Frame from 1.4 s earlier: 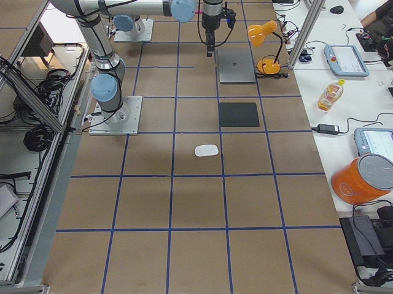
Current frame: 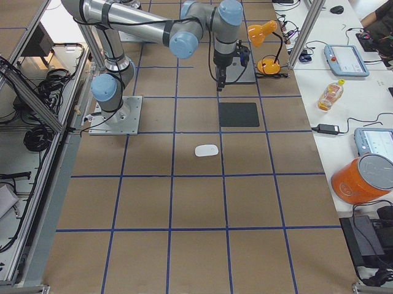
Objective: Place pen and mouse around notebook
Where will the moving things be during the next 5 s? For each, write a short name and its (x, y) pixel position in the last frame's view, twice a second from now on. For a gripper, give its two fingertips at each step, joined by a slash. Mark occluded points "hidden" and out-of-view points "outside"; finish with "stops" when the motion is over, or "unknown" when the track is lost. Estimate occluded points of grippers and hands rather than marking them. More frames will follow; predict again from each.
white computer mouse: (206, 150) (206, 150) (206, 150) (206, 150) (206, 150) (206, 150) (206, 150) (207, 150) (213, 144) (219, 139) (228, 128)
pink pen: hidden hidden (198, 12) (198, 12) (198, 12) (198, 11) (198, 9) (199, 12) (197, 30) (195, 48) hidden
right gripper: (219, 91)/(219, 87) (219, 116)/(219, 111) (219, 141)/(219, 135) (218, 151)/(218, 144) (217, 156)/(217, 149) (215, 160)/(215, 153) (212, 159)/(212, 151) (212, 158)/(212, 150) (218, 151)/(218, 144) (225, 145)/(225, 138) (233, 134)/(233, 127)
left gripper: outside outside (200, 10)/(200, 7) (199, 11)/(199, 8) (199, 12)/(199, 10) (198, 13)/(198, 10) (198, 11)/(199, 9) (199, 14)/(200, 12) (197, 31)/(199, 29) (194, 48)/(197, 47) (193, 58)/(196, 58)

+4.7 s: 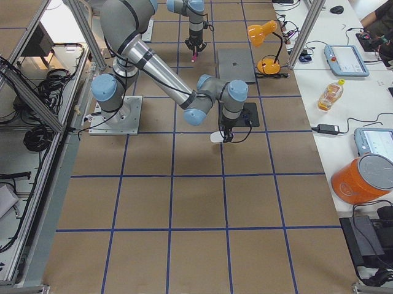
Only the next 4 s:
white computer mouse: (222, 137) (232, 123) (243, 110) stops
pink pen: (195, 56) hidden hidden hidden hidden hidden (193, 66) stops
right gripper: (227, 142)/(227, 135) (237, 128)/(237, 122) (246, 115)/(246, 109) (246, 115)/(246, 109) (246, 115)/(246, 109) (237, 104)/(237, 98) (222, 84)/(223, 80) (212, 71)/(213, 66) (205, 60)/(206, 56)
left gripper: (193, 55)/(196, 55) (193, 60)/(196, 60) (192, 64)/(196, 64) (194, 42)/(197, 40) (196, 20)/(197, 17) outside outside outside outside

